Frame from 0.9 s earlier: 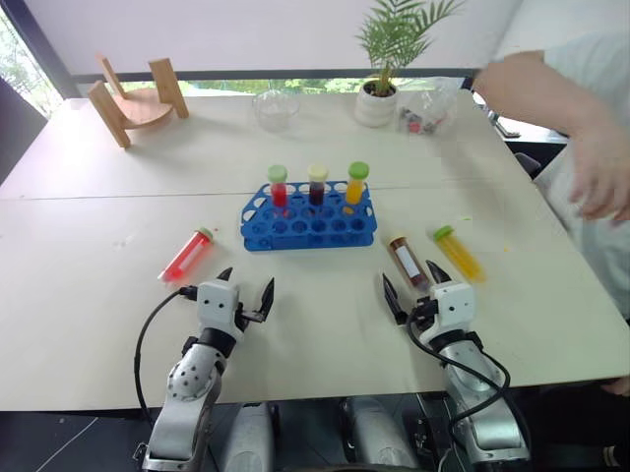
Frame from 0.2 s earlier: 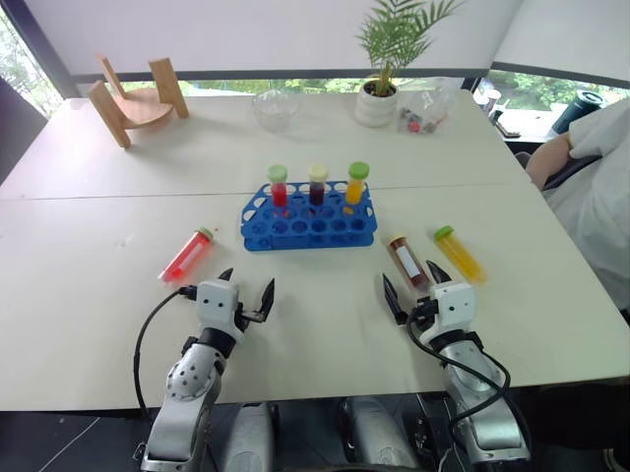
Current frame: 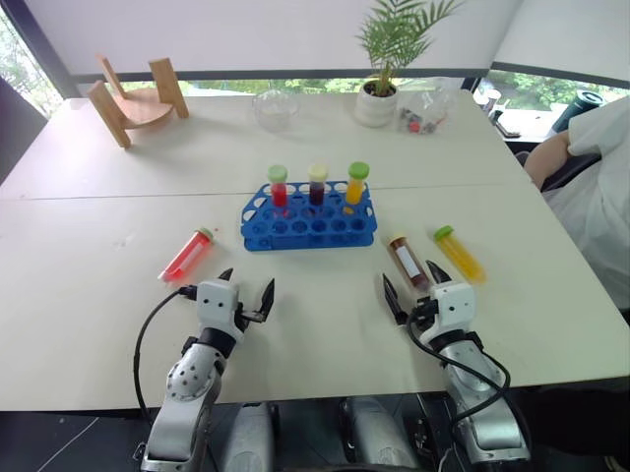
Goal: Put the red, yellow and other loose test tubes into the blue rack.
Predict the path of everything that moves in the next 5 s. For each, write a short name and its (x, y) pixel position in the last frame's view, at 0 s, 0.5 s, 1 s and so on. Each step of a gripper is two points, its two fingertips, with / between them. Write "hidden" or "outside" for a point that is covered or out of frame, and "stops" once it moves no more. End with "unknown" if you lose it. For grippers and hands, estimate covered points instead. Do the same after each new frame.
yellow test tube with green cap: (460, 255) (460, 255) (460, 255) (454, 250) (407, 209) (360, 168) (351, 191) (349, 209) stops
brown test tube with cream cap: (408, 263) (408, 263) (408, 263) (403, 261) (402, 260) (402, 260) (397, 259) hidden (397, 259) (395, 261) (381, 273)
red test tube with green cap: (186, 256) (186, 256) (186, 256) (174, 260) (175, 260) (176, 260) (171, 260) (170, 260) (169, 260) hidden (171, 261)
left gripper: (232, 267)/(274, 277) (233, 268)/(274, 278) (242, 237)/(268, 275) (244, 237)/(258, 283) (243, 230)/(261, 273) (241, 222)/(264, 264) (244, 221)/(267, 261) (246, 220)/(269, 261) (252, 229)/(274, 270) (256, 233)/(279, 274) (244, 230)/(269, 269)
right gripper: (383, 272)/(426, 260) (383, 273)/(426, 260) (412, 233)/(451, 204) (435, 258)/(463, 239) (390, 210)/(418, 198) (345, 163)/(373, 157) (338, 185)/(364, 180) (320, 208)/(359, 196) (371, 238)/(399, 215) (375, 259)/(398, 239) (362, 275)/(377, 256)

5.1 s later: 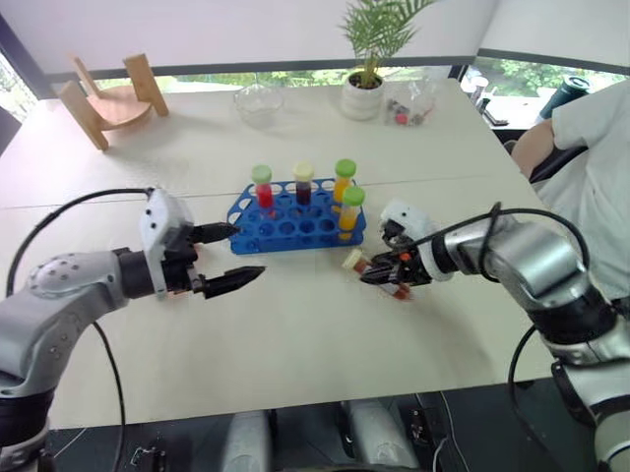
brown test tube with cream cap: (378, 275) (303, 192) (304, 196) (307, 203) (309, 218) (308, 217) (315, 216) stops
red test tube with green cap: (171, 261) (171, 261) (171, 261) (172, 261) (173, 261) (171, 261) (177, 258) (225, 226) (273, 195) (279, 198) (277, 203)
left gripper: (241, 229)/(267, 267) (232, 229)/(257, 267) (234, 230)/(258, 268) (231, 229)/(256, 266) (220, 221)/(248, 257) (187, 239)/(195, 246) (187, 245)/(200, 254) (226, 209)/(244, 218) (266, 174)/(287, 182) (271, 177)/(293, 185) (269, 183)/(292, 192)
right gripper: (359, 278)/(372, 259) (287, 178)/(312, 173) (289, 183)/(314, 179) (291, 194)/(318, 187) (281, 221)/(323, 203) (340, 286)/(341, 226) (344, 284)/(346, 220) (347, 276)/(356, 215) (350, 267)/(365, 210) stops

